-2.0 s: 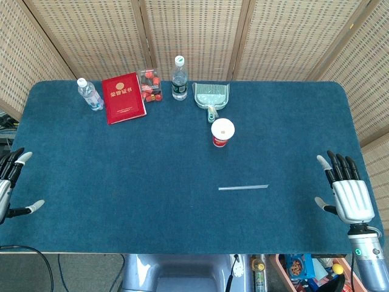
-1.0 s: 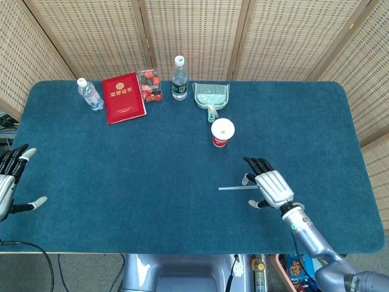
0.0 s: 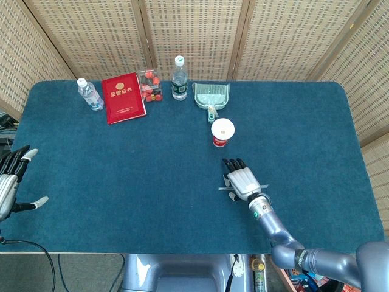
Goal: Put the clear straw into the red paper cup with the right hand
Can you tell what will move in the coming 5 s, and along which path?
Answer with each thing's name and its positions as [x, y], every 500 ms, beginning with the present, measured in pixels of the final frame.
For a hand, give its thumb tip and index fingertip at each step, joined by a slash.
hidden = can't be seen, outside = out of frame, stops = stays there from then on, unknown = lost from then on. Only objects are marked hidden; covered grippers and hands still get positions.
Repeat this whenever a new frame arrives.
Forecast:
clear straw: [243, 187] [243, 187] [245, 189] [240, 183] [232, 142] [228, 98] [222, 95] [218, 109] [216, 111] [215, 113] [213, 114]
right robot hand: [230, 193]/[227, 185] [232, 192]/[230, 184] [234, 191]/[234, 187] [230, 186]/[230, 182] [227, 144]/[230, 138] [226, 92]/[228, 89] [220, 89]/[222, 86] [215, 102]/[218, 100] [212, 104]/[214, 101] [210, 106]/[212, 103] [208, 108]/[211, 105]

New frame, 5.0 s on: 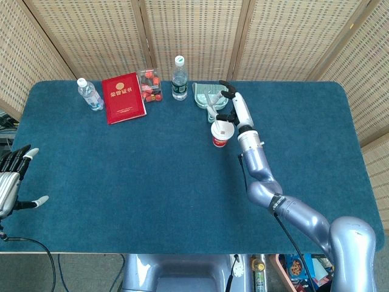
clear straw: [213, 114] [213, 114] [213, 114] [213, 114] [215, 117] [217, 120] [218, 122] [220, 123] [222, 125] [222, 129] [222, 133]
right robot hand: [208, 108]/[211, 105] [208, 108]/[211, 105] [208, 108]/[211, 105] [208, 109]/[211, 106] [211, 111]/[213, 108] [213, 115]/[216, 112] [214, 117]/[217, 114] [213, 118]/[214, 112] [213, 119]/[213, 112] [214, 124]/[214, 116] [216, 131]/[217, 110]

